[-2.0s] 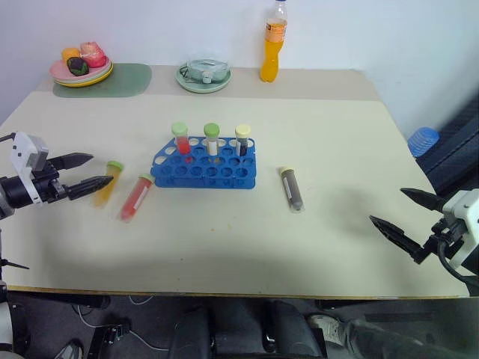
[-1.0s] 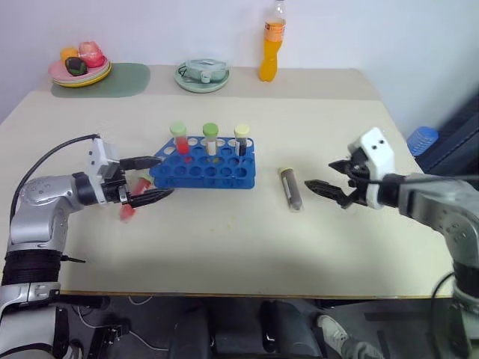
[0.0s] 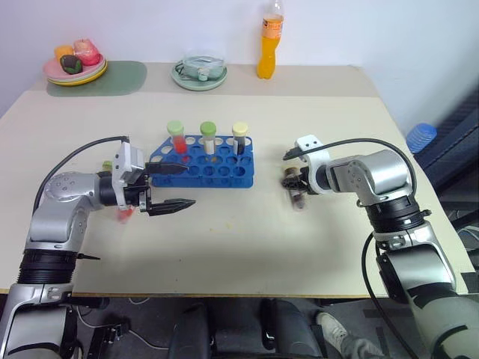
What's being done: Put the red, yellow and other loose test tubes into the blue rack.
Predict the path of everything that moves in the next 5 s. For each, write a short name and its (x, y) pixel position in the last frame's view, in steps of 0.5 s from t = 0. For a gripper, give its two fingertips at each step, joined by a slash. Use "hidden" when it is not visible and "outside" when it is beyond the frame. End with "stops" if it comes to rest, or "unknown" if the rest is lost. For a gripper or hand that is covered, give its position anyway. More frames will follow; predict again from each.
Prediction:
dark liquid test tube with cream cap: (294, 188) (295, 173) (236, 129) (232, 151) (226, 154) (228, 156) (237, 165) (234, 165) (239, 164) (246, 164) (246, 164)
red liquid test tube with light green cap: (133, 199) (129, 201) (129, 201) (126, 203) (124, 204) (126, 203) (131, 201) (129, 202) (133, 199) (140, 195) (140, 195)
left gripper: (189, 168)/(196, 201) (188, 171)/(196, 203) (167, 175)/(178, 202) (154, 173)/(167, 201) (146, 174)/(161, 202) (141, 171)/(159, 197) (123, 158)/(149, 176) (115, 174)/(128, 174) (126, 176)/(131, 179) (107, 162)/(110, 169) (123, 168)/(127, 179)
right gripper: (281, 182)/(293, 175) (279, 171)/(288, 162) (222, 123)/(240, 114) (219, 145)/(234, 136) (215, 149)/(229, 140) (217, 149)/(233, 142) (228, 171)/(256, 149) (280, 217)/(294, 181) (278, 216)/(290, 177) (275, 217)/(287, 176) (274, 218)/(286, 176)

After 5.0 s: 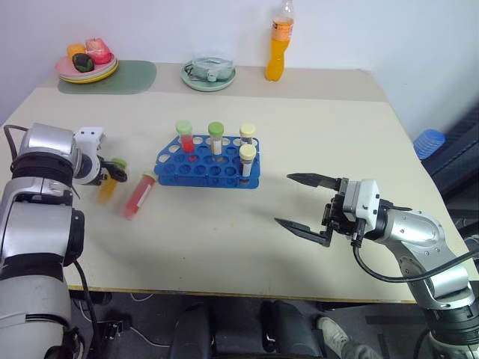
yellow liquid test tube with green cap: (112, 182) (100, 185) (113, 159) (159, 123) (214, 147) (215, 153) (216, 160) (214, 165) stops
left gripper: (123, 168)/(127, 179) (108, 177)/(112, 182) (123, 153)/(127, 156) (154, 113)/(171, 119) (209, 137)/(226, 146) (211, 142)/(233, 156) (213, 146)/(240, 165) (206, 151)/(225, 171) (172, 178)/(181, 188) (159, 188)/(165, 196) (144, 182)/(147, 188)
right gripper: (274, 218)/(286, 176) (273, 214)/(286, 171) (275, 209)/(287, 168) (285, 202)/(301, 162) (296, 198)/(315, 158) (300, 198)/(321, 158) (304, 197)/(327, 157) (303, 198)/(325, 159) (294, 200)/(315, 163) (290, 202)/(311, 165) (293, 206)/(315, 170)

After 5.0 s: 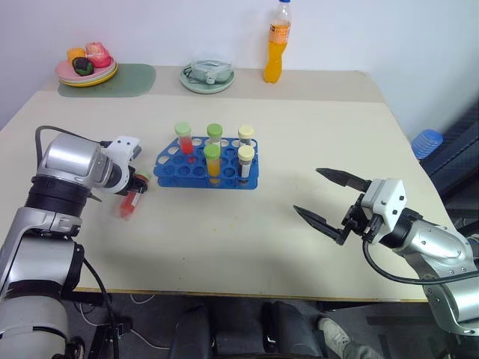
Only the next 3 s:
red liquid test tube with light green cap: (134, 196) (113, 204) (147, 174) (180, 150) (187, 156) (183, 162) (182, 162)
left gripper: (144, 182)/(147, 188) (125, 193)/(129, 195) (150, 160)/(160, 164) (176, 135)/(192, 140) (182, 139)/(205, 151) (177, 142)/(206, 159) (167, 159)/(195, 177)
right gripper: (293, 206)/(315, 170) (289, 206)/(308, 170) (291, 204)/(311, 167) (296, 200)/(315, 162) (298, 199)/(319, 162) (298, 197)/(318, 159) (304, 200)/(329, 171)

